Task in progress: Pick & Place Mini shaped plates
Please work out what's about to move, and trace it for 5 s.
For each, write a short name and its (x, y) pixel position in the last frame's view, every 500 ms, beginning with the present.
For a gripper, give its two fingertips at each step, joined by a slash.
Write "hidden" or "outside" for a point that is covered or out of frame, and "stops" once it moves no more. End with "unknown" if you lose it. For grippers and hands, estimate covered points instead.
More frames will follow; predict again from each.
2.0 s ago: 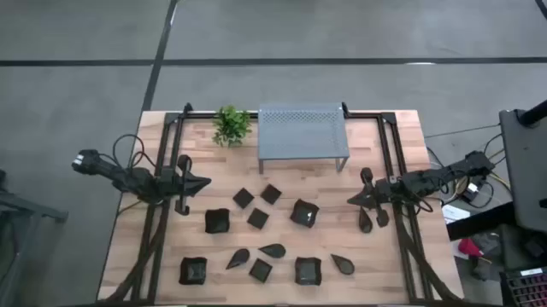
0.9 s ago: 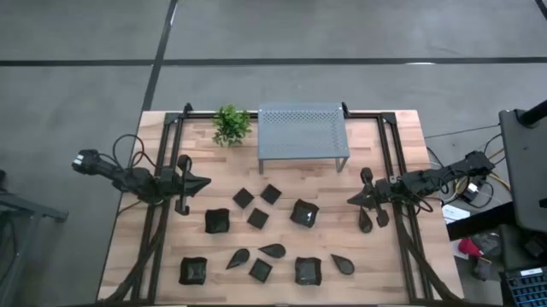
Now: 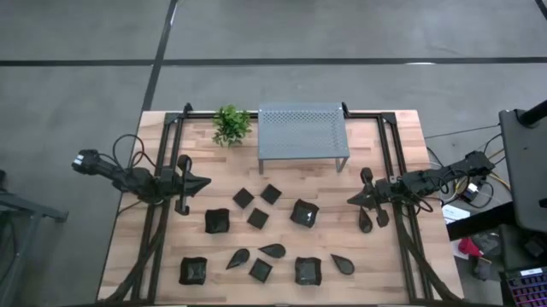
robot's right gripper: (347, 202)/(347, 202) (350, 196)/(350, 196) (351, 200)/(351, 200) (345, 209)/(344, 207) (320, 219)/(318, 210) (296, 229)/(296, 221) (298, 226)/(298, 219) (300, 226)/(301, 220) stops

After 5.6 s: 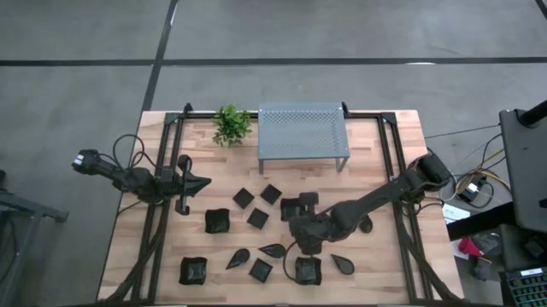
black square wavy-edged dish: (293, 209) (301, 177) (310, 145) (318, 120) (327, 108) stops
robot's right gripper: (295, 220)/(295, 220) (297, 197)/(297, 197) (308, 159)/(308, 159) (320, 127)/(320, 127) (324, 118)/(324, 118) (324, 118)/(324, 118) (324, 120)/(324, 120) (323, 121)/(325, 118) (319, 125)/(321, 120) (306, 173)/(306, 170) (304, 235)/(303, 230)

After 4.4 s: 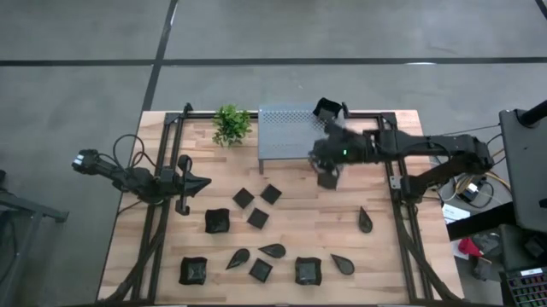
black square wavy-edged dish: (308, 271) (308, 271) (308, 271) (308, 271) (308, 271) (308, 271) (307, 270) (305, 269) (302, 260) (303, 239) (309, 211)
robot's right gripper: (307, 162)/(308, 158) (303, 226)/(302, 222) (314, 249)/(313, 245) (314, 273)/(311, 265) (312, 283)/(310, 276) (311, 293)/(309, 286) (310, 291)/(308, 285) (310, 286)/(309, 283) (308, 272)/(308, 272) (308, 252)/(307, 252) (313, 223)/(313, 223)

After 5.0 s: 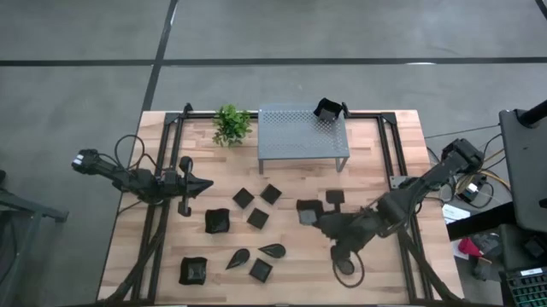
black square wavy-edged dish: (309, 211) (312, 182) (314, 150) (320, 120) (327, 111) (328, 103) (329, 106) stops
robot's right gripper: (313, 223)/(313, 223) (314, 193)/(314, 193) (314, 162)/(314, 162) (320, 132)/(320, 132) (326, 122)/(326, 122) (325, 114)/(325, 114) (325, 110)/(325, 109) (326, 110)/(326, 110) (325, 116)/(325, 114) (325, 118)/(327, 114) (327, 126)/(329, 123)

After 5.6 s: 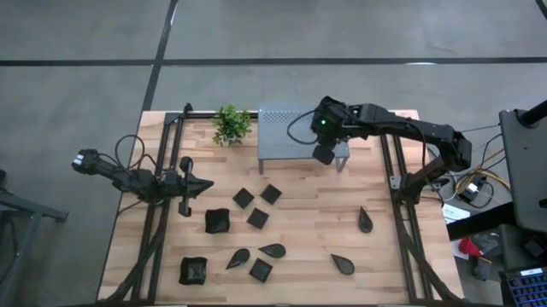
robot's right gripper: (319, 142)/(321, 138) (316, 164)/(318, 160) (316, 183)/(317, 179) (321, 200)/(321, 196) (336, 229)/(335, 225) (350, 257)/(348, 254) (350, 262)/(349, 258) (347, 266)/(346, 262) (339, 279)/(338, 274) (344, 268)/(342, 259) (343, 273)/(342, 265)

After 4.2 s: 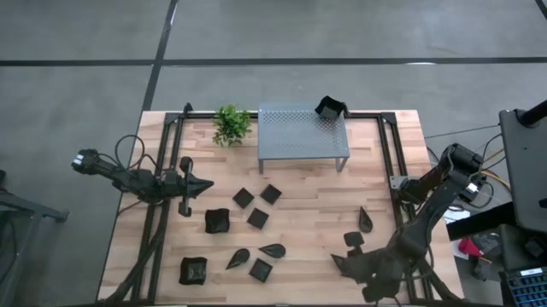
black teardrop dish: (344, 264) (344, 264) (344, 264) (344, 263) (344, 261) (344, 261) (344, 260) (341, 257) (338, 252) (326, 242) (313, 221)
robot's right gripper: (342, 275)/(340, 268) (345, 269)/(344, 261) (340, 276)/(340, 269) (338, 277)/(337, 270) (342, 272)/(342, 265) (341, 274)/(341, 267) (341, 270)/(342, 264) (342, 266)/(343, 264) (340, 261)/(340, 261) (328, 252)/(328, 252) (312, 226)/(312, 226)

